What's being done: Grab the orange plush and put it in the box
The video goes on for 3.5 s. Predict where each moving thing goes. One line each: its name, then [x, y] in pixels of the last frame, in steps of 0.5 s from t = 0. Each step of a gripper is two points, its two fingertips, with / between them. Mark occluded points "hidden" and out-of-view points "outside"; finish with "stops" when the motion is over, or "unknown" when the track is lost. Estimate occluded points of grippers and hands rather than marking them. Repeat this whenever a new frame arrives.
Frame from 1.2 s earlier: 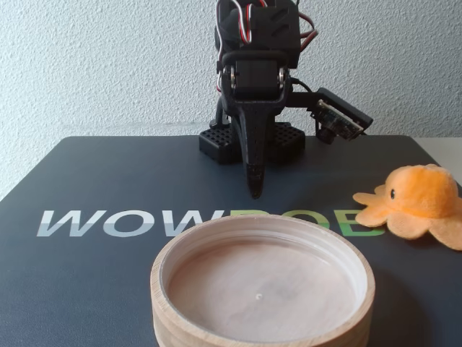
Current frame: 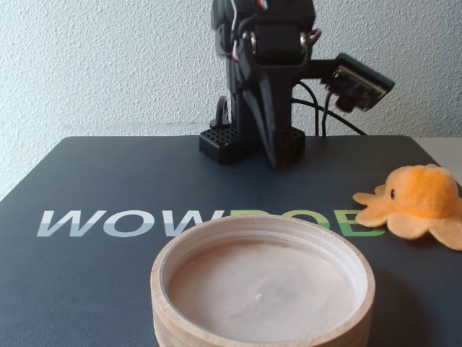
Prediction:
orange octopus plush: [418, 205] [417, 203] [415, 201] [362, 182] [259, 172] [260, 280] stops
black robot gripper: [280, 168]/[275, 168] [330, 181]/[324, 176] [381, 193]/[373, 184] [357, 174]/[353, 171] [260, 121]/[254, 144] [303, 129]/[263, 175] [296, 130]/[273, 156] [290, 132]/[283, 137]

